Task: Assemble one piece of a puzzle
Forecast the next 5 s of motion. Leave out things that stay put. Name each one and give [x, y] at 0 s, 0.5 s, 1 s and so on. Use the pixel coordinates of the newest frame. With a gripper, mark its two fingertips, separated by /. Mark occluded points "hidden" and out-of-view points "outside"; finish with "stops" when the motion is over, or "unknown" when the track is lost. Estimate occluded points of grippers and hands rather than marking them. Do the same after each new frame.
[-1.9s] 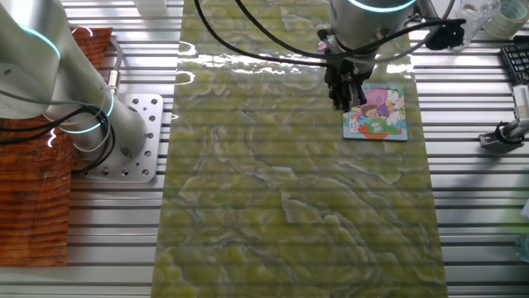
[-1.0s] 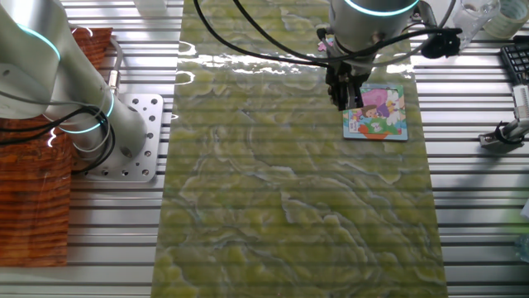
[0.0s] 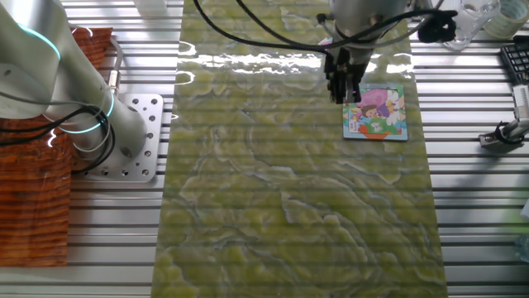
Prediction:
gripper: [335, 98]/[335, 98] [335, 87]/[335, 87] [333, 75]/[333, 75] [335, 74]/[335, 74] [336, 77]/[336, 77] [335, 77]/[335, 77] [336, 76]/[336, 76] [335, 76]/[335, 76] [335, 77]/[335, 77] [335, 72]/[336, 74] [335, 48]/[339, 58]

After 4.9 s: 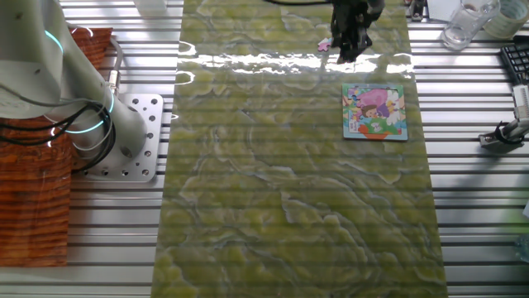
gripper: [336, 52]/[338, 58] [330, 35]/[335, 49] [329, 34]/[336, 47] [328, 34]/[336, 46] [313, 30]/[322, 43] [321, 27]/[329, 39] [325, 35]/[333, 45] stops

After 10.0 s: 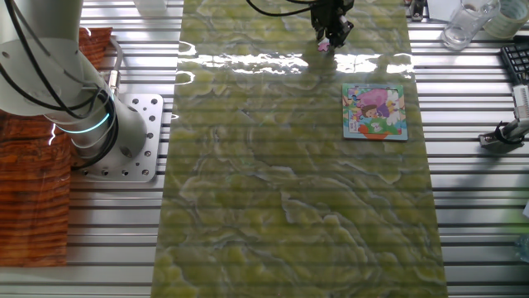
pink puzzle piece: [326, 45] [326, 45] [324, 45] [325, 50] [326, 55] [327, 60] [335, 69] [338, 77] [339, 79] stops
gripper: [321, 41]/[330, 50] [320, 41]/[330, 50] [322, 42]/[329, 49] [322, 43]/[329, 48] [323, 48]/[330, 54] [326, 58]/[334, 63] [333, 70]/[342, 74] [333, 75]/[343, 78] [334, 79]/[344, 81] [336, 78]/[347, 80] [338, 77]/[348, 79]

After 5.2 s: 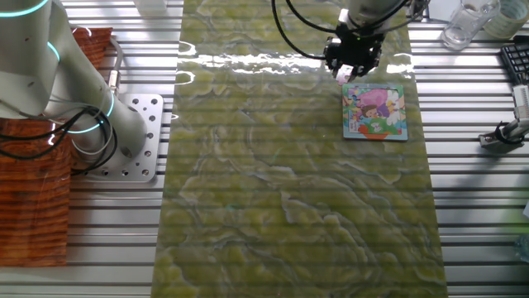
pink puzzle piece: [343, 78] [344, 77] [344, 78] [345, 85] [352, 91] [353, 94] [353, 96] [352, 97] [351, 99] stops
gripper: [337, 77]/[348, 79] [338, 76]/[348, 79] [338, 77]/[348, 80] [341, 87]/[351, 88] [346, 91]/[356, 92] [347, 96]/[357, 96] [347, 96]/[357, 96] [346, 95]/[356, 97] [344, 100]/[355, 99] stops

